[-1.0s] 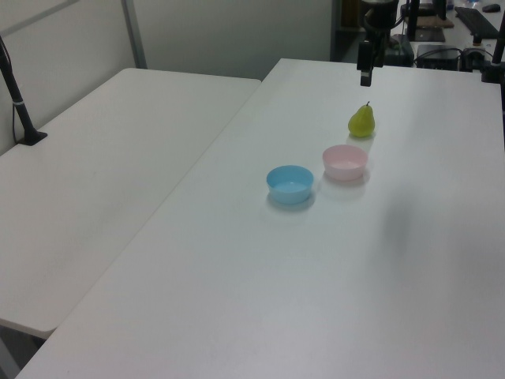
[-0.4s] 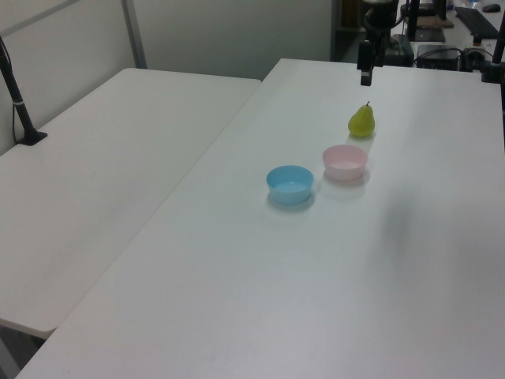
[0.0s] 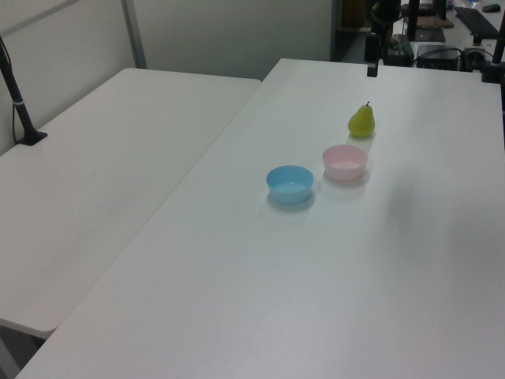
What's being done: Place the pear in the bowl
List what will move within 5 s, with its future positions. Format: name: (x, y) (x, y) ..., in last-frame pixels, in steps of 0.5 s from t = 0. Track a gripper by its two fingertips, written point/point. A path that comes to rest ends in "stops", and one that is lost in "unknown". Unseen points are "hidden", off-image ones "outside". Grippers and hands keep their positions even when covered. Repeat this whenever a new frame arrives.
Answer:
green pear: (361, 122) (361, 122) (361, 122) (361, 122) (361, 122) (363, 112) (366, 95) (351, 111) (344, 133) (343, 151) (342, 156)
gripper: (382, 58)/(372, 75) (379, 61)/(370, 76) (376, 82)/(369, 97) (373, 103)/(367, 118) (367, 114)/(363, 126) (369, 105)/(365, 118) (372, 87)/(368, 100) (355, 102)/(348, 116) (351, 124)/(344, 139) (347, 146)/(341, 161) (346, 139)/(338, 158)

